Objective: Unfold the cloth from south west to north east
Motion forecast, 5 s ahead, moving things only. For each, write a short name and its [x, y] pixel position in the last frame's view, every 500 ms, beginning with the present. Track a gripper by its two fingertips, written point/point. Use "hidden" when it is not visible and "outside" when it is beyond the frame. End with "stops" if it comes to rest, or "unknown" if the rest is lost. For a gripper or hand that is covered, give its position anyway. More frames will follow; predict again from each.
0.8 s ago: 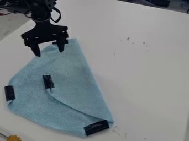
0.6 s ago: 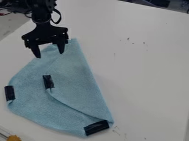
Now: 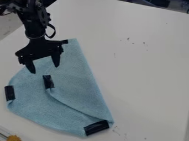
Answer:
light blue cloth: [60, 91] [60, 91] [60, 91] [60, 91] [60, 91] [60, 90] [62, 89] [68, 86] [71, 85] [74, 85] [75, 84]
black robot gripper: [34, 73]/[57, 67] [35, 79]/[56, 71] [38, 82]/[54, 76] [41, 84]/[52, 79] [45, 82]/[49, 81] [57, 67]/[61, 66] [83, 54]/[87, 53] [105, 52]/[109, 52] [117, 53]/[120, 52] [122, 54]/[127, 53] [123, 54]/[135, 51]

